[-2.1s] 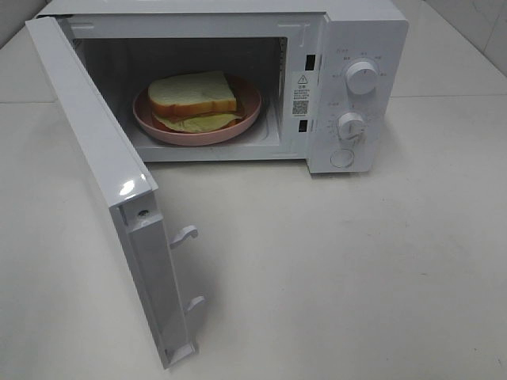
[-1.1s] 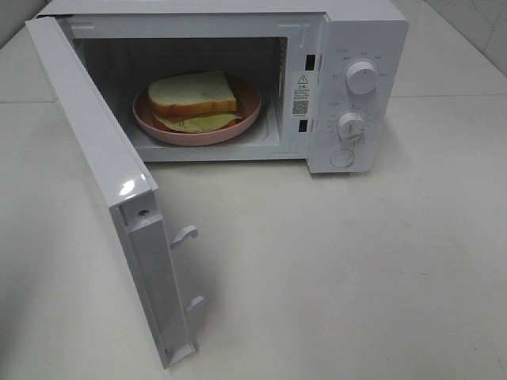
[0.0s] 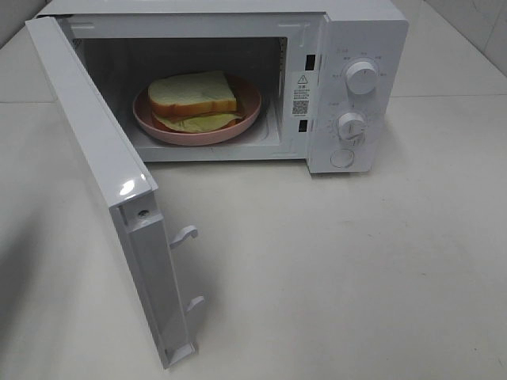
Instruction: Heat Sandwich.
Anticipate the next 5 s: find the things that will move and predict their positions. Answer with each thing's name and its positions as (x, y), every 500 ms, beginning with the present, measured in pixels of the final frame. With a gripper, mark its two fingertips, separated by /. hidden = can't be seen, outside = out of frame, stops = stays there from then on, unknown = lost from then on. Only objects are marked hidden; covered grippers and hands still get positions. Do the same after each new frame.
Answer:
white microwave door: (108, 173) (108, 173) (125, 158) (154, 135) (183, 111) (189, 104) (189, 102) (189, 99) stops
left gripper: outside (0, 120)/(2, 125) (35, 113)/(39, 118) (95, 102)/(99, 106) (154, 90)/(160, 94) (196, 84)/(203, 88) (235, 80)/(242, 83) (262, 74)/(269, 76) (281, 69)/(288, 71) (288, 68)/(295, 70) (283, 71)/(290, 73)

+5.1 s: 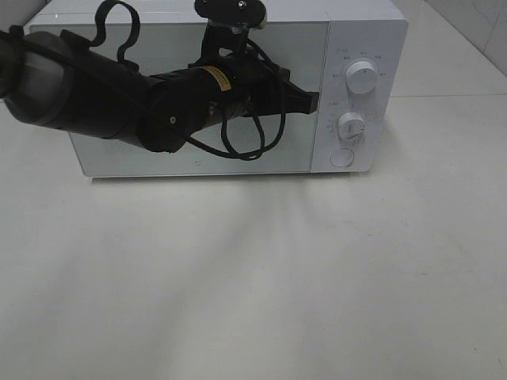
left gripper: (282, 71)/(289, 74) (254, 94)/(262, 97) (193, 117)/(203, 120) (109, 138)/(122, 142) outside outside outside outside outside outside outside

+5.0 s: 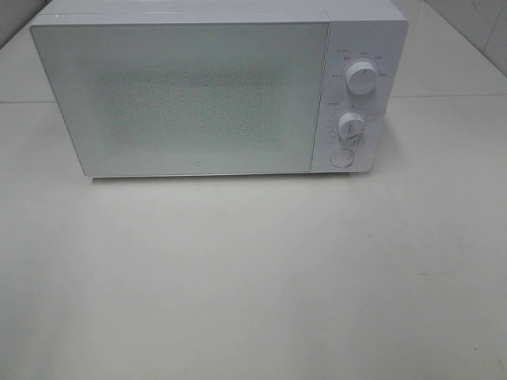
right gripper: outside outside outside outside outside (496, 78)/(505, 74) (481, 88)/(504, 82) (445, 109)/(481, 104) (402, 132)/(446, 131) (359, 155)/(410, 158) (355, 142)/(402, 146)

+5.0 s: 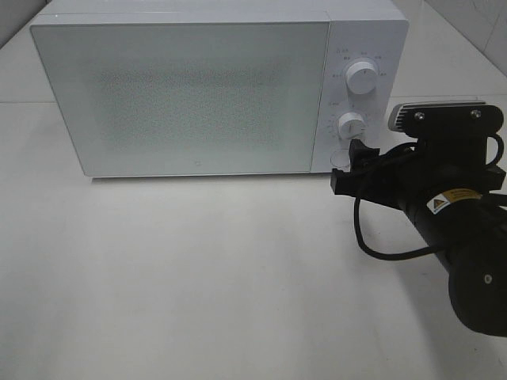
right gripper: (355, 142)/(402, 146) (334, 125)/(379, 128) (325, 119)/(371, 121) (330, 120)/(368, 122) (335, 122)/(366, 124) (339, 122)/(364, 125) (339, 120)/(363, 127) (341, 118)/(362, 130) (346, 116)/(356, 133) (351, 114)/(351, 137) (354, 114)/(349, 138)

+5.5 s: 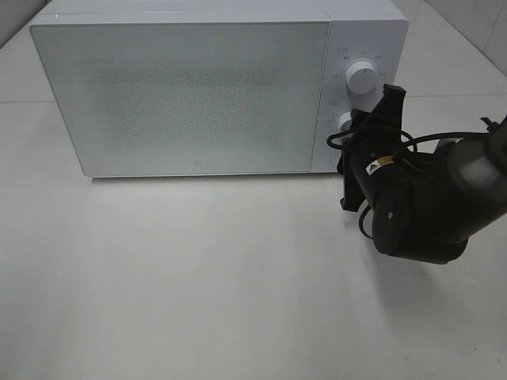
right gripper: (355, 114)/(348, 138) (354, 114)/(348, 140) (352, 114)/(348, 148) (355, 113)/(354, 161) (338, 122)/(359, 157) (321, 147)/(355, 154) (369, 165)/(407, 151) outside outside outside outside

